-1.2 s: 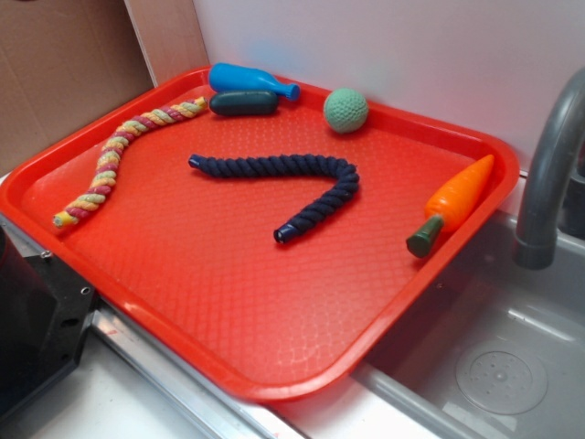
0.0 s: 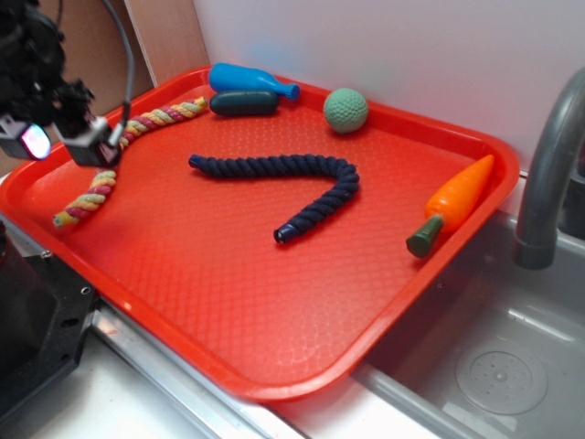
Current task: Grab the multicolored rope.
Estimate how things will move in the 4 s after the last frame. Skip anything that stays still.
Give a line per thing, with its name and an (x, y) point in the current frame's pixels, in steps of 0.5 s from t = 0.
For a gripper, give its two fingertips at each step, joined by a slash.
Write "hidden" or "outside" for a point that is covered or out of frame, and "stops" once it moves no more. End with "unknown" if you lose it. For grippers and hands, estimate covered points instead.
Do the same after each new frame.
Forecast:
multicolored rope: (117, 147) (117, 147) (124, 148) (124, 154) (123, 155) (123, 155) (123, 155) (123, 155) (102, 148)
robot gripper: (39, 156)/(85, 164) (74, 193)/(116, 206) (89, 191)/(116, 201) (66, 139)/(85, 149) (58, 100)/(88, 104) (64, 87)/(107, 82) (84, 132)/(141, 122) (88, 163)/(137, 152) (76, 173)/(101, 168)

